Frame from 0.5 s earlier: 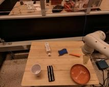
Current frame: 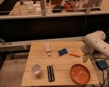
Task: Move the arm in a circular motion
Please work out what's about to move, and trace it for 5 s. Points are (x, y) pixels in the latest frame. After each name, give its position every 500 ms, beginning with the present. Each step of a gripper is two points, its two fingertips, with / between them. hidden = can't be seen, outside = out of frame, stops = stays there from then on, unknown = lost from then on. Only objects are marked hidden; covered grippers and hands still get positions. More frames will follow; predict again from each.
robot's right gripper: (84, 63)/(81, 51) (84, 63)/(81, 51) (84, 63)/(80, 51) (80, 66)/(76, 53) (75, 68)/(70, 55) (68, 67)/(63, 54) (65, 65)/(59, 53) (63, 63)/(56, 52) (61, 61)/(55, 50) (61, 59)/(55, 48) (63, 58)/(57, 47)

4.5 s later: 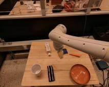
robot's right gripper: (61, 59)/(55, 48) (63, 58)/(57, 47) (65, 56)/(60, 46) (68, 56)/(63, 46) (72, 57)/(67, 46) (75, 59)/(71, 48) (75, 62)/(70, 51) (73, 63)/(68, 52) (72, 63)/(66, 52) (70, 63)/(64, 52) (69, 62)/(63, 51)

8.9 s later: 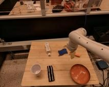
robot's right gripper: (71, 59)/(64, 49) (65, 61)/(56, 51) (55, 58)/(46, 49) (56, 48)/(48, 41) (61, 48)/(55, 40) (65, 51)/(60, 43) (71, 55)/(66, 47) (79, 64)/(73, 54) (72, 66)/(65, 55) (60, 67)/(50, 57) (52, 61)/(43, 52)

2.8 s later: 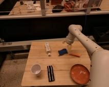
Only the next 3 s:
robot's right gripper: (68, 53)/(63, 45) (77, 60)/(71, 51) (76, 66)/(69, 55) (65, 67)/(56, 57) (54, 64)/(43, 55) (53, 54)/(45, 46) (62, 51)/(56, 43)

